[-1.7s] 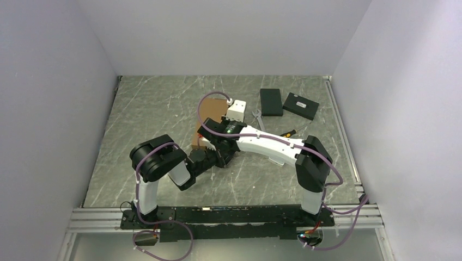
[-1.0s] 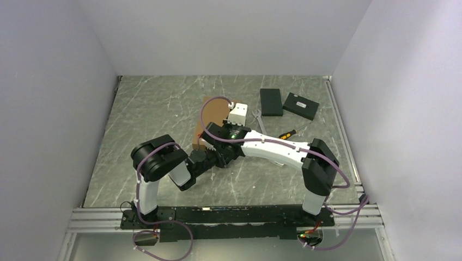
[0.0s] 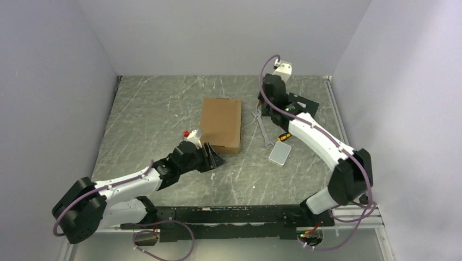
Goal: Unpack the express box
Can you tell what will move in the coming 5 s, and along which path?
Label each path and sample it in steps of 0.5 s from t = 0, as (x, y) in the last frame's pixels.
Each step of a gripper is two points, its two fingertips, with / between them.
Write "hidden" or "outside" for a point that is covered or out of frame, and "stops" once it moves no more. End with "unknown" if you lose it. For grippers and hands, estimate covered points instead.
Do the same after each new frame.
brown cardboard box: (221, 125) (221, 125) (222, 128) (219, 132) (216, 135) (216, 135) (215, 135) (218, 131) (220, 128) stops
red utility knife: (261, 101) (251, 88) (250, 91) (252, 122) (251, 143) (252, 125) (253, 114) hidden hidden hidden hidden
robot's left gripper: (218, 163)/(225, 161) (219, 167)/(226, 164) (212, 161)/(218, 157) (182, 152)/(190, 147) (161, 129)/(175, 122) (177, 157)/(185, 151) (191, 161)/(198, 156) (191, 143)/(200, 139) (175, 124)/(186, 116) (176, 124)/(186, 116) (177, 128)/(188, 119)
robot's right gripper: (263, 88)/(267, 89) (253, 78)/(256, 79) (245, 85)/(249, 86) (255, 113)/(258, 114) (255, 140)/(259, 141) (265, 102)/(269, 103) (250, 105)/(254, 106) (252, 118)/(256, 118) (239, 117)/(243, 116) (213, 116)/(217, 114) (209, 113)/(213, 111)

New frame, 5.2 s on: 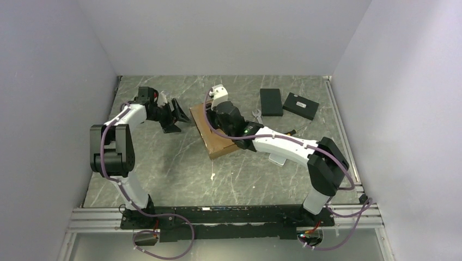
robot's left gripper: (181, 130)/(191, 122) (188, 131)/(196, 125) (190, 132)/(198, 127) (191, 132)/(198, 127) (191, 132)/(198, 127) (191, 132)/(198, 127) (190, 132)/(198, 127) (190, 132)/(198, 127) (191, 132)/(199, 127) (186, 131)/(198, 126) (185, 128)/(197, 122)
robot's right gripper: (207, 114)/(211, 112) (200, 113)/(204, 111) (196, 115)/(200, 114) (195, 118)/(199, 116) (195, 121)/(199, 119) (198, 130)/(202, 129) (200, 134)/(204, 133) (203, 138)/(207, 137) (200, 130)/(204, 128) (228, 123)/(233, 122) (257, 154)/(261, 153)

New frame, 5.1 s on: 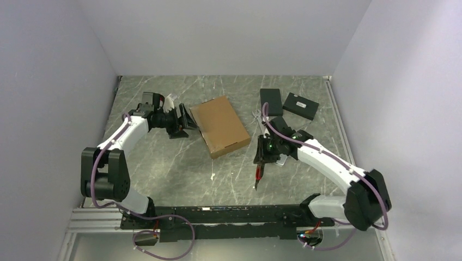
red utility knife: (259, 170) (251, 167) (249, 166) stops
robot's left gripper: (188, 135)/(199, 128) (193, 144)/(202, 135) (193, 143)/(202, 134) (197, 144)/(203, 133) (197, 148)/(204, 137) (198, 149)/(205, 138) (204, 148)/(211, 137) (209, 144)/(217, 134) (217, 138)/(223, 130) (206, 127)/(216, 121) (197, 129)/(209, 127)
robot's right gripper: (255, 162)/(258, 162) (249, 160)/(255, 161) (248, 142)/(265, 143) (235, 116)/(246, 118) (238, 119)/(245, 121) (240, 122)/(242, 122) (244, 121)/(244, 122) (248, 121)/(249, 121) (250, 120)/(250, 121) (243, 128)/(245, 130) (243, 123)/(255, 127)

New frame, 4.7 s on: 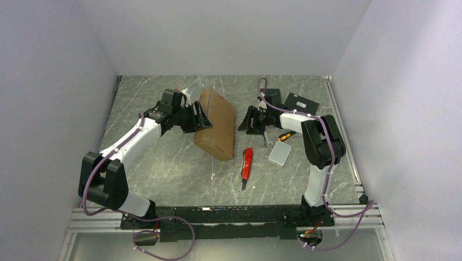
red utility knife: (246, 168) (246, 168) (246, 168) (246, 168) (246, 168) (246, 159) (247, 149) (247, 140) (241, 139) (244, 135) (240, 130)
robot's left gripper: (201, 129)/(211, 126) (197, 131)/(213, 131) (197, 134)/(217, 135) (199, 129)/(218, 131) (190, 122)/(210, 124) (183, 123)/(203, 124) (202, 126)/(217, 127) (238, 138)/(240, 142) (246, 145)/(246, 150) (247, 146)/(246, 150) (242, 144)/(244, 147)
robot's right gripper: (239, 129)/(247, 132) (246, 128)/(260, 130) (251, 145)/(268, 145) (247, 151)/(264, 152) (244, 158)/(257, 159) (248, 158)/(257, 159) (252, 136)/(260, 136) (245, 128)/(250, 125) (240, 126)/(243, 121) (245, 125)/(247, 120) (244, 123)/(248, 118)

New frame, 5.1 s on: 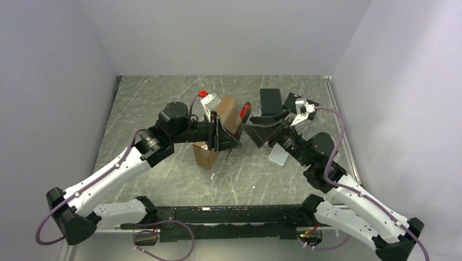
red utility knife: (239, 130) (221, 126) (235, 128) (239, 134) (243, 141) (246, 145) (245, 147) (233, 146) (222, 141) (214, 135) (211, 138)
robot's left gripper: (238, 140)/(241, 143) (216, 135)/(221, 139) (221, 143)/(226, 148) (219, 143)/(225, 149) (214, 139)/(230, 155) (185, 115)/(203, 115) (200, 113)/(217, 114) (207, 116)/(223, 121) (211, 122)/(225, 126) stops
robot's right gripper: (242, 124)/(251, 117) (234, 122)/(249, 121) (222, 123)/(232, 126) (221, 130)/(227, 132) (230, 132)/(233, 132) (248, 135)/(251, 134) (241, 138)/(244, 137) (232, 137)/(235, 135) (216, 129)/(219, 126) (204, 129)/(207, 126) (201, 133)/(204, 129)

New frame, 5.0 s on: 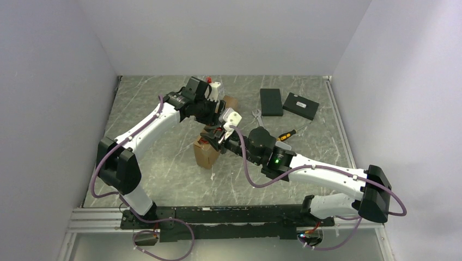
red utility knife: (211, 138) (211, 139) (212, 140) (212, 141) (212, 144) (212, 146) (214, 146) (215, 147) (216, 148) stops
robot's right gripper: (201, 133)/(204, 129) (201, 135)/(203, 131) (201, 135)/(204, 131) (201, 137)/(203, 133) (201, 141)/(204, 137) (203, 143)/(206, 139) (208, 144)/(211, 140) (207, 143)/(210, 139) (209, 144)/(212, 140) stops

